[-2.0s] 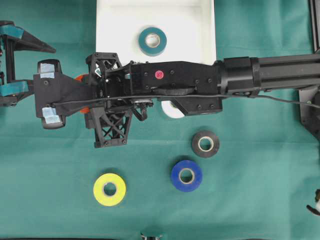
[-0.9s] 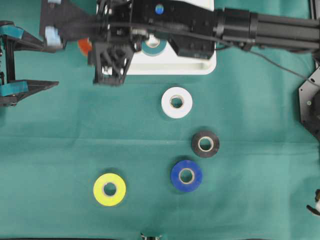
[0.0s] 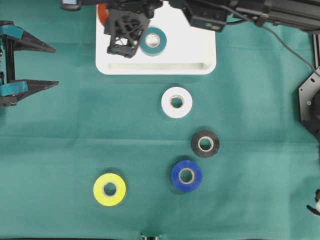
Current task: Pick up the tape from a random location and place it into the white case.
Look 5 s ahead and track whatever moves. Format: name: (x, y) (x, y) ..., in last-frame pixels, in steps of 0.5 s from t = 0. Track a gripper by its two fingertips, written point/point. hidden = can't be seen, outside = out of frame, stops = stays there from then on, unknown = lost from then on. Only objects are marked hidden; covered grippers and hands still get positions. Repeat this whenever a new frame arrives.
red tape roll: (116, 11) (156, 8) (188, 5) (188, 7) (185, 18) (185, 33) (184, 37) (185, 38) (185, 40) stops
robot's right gripper: (110, 30)/(114, 16) (147, 26)/(151, 13) (180, 20)/(186, 8) (179, 21)/(185, 8) (176, 32)/(181, 20) (176, 46)/(181, 36) (176, 49)/(181, 39) (176, 49)/(181, 38) (179, 49)/(184, 39) (174, 55)/(186, 29) (174, 49)/(187, 21)

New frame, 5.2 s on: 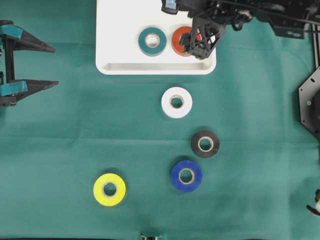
robot's left gripper: (55, 49)/(57, 87) (55, 49)/(57, 87) (55, 49)/(57, 87) (55, 49)/(57, 87) (55, 49)/(57, 87) (55, 49)/(57, 87) (55, 48)/(57, 86) (55, 48)/(57, 86) (55, 49)/(57, 87) (55, 50)/(57, 88) (58, 74)/(52, 113)
robot's right gripper: (177, 43)/(190, 14) (183, 20)/outside (186, 17)/outside (173, 54)/(184, 18) (167, 86)/(173, 48) (181, 85)/(188, 47) (227, 86)/(231, 47) (250, 97)/(253, 62) (251, 101)/(253, 68) stops

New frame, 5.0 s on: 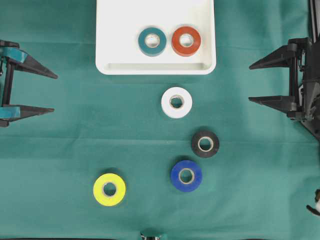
robot's left gripper: (58, 74)/(52, 113) (69, 74)/(63, 114) (132, 77)/(129, 117) (183, 79)/(180, 119) (197, 78)/(194, 117) (192, 84)/(190, 121) (190, 83)/(187, 120) (189, 83)/(186, 120) (189, 84)/(186, 120) (182, 90)/(179, 124) (180, 97)/(177, 129)

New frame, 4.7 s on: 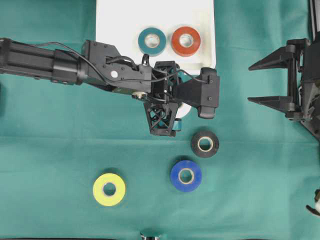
white tape roll: (177, 103) (177, 103) (176, 103) (175, 103) (173, 102) (176, 96) (178, 89) (177, 77) (176, 73) (172, 61) (157, 16)
robot's left gripper: (181, 92)/(178, 125) (180, 100)/(177, 131) (178, 101)/(175, 131) (175, 112)/(175, 120) (175, 111)/(174, 119) (178, 104)/(177, 113) (179, 96)/(178, 106) (180, 83)/(179, 94) (179, 79)/(178, 90) (179, 74)/(178, 85) (159, 18)/(160, 28)

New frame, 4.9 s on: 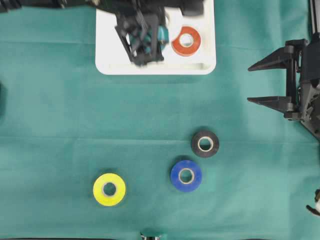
white tape roll: (160, 20) (146, 3) (138, 8) (130, 14) (123, 19) (123, 19) (124, 21) (125, 33) (123, 36) (122, 39) (123, 41)
robot's left gripper: (165, 29)/(167, 40) (151, 12)/(153, 22) (146, 15)/(148, 25) (140, 25)/(142, 35) (129, 28)/(132, 36) (129, 28)/(132, 37) (130, 29)/(133, 37) (129, 42)/(131, 49) (126, 42)/(128, 49) (122, 31)/(132, 59) (121, 29)/(131, 59)

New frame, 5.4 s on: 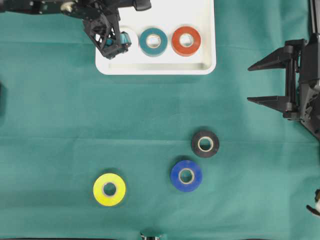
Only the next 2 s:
robot's left gripper: (119, 17)/(130, 49) outside/(127, 30) outside/(126, 30) (129, 42)/(130, 83) (124, 54)/(122, 95)

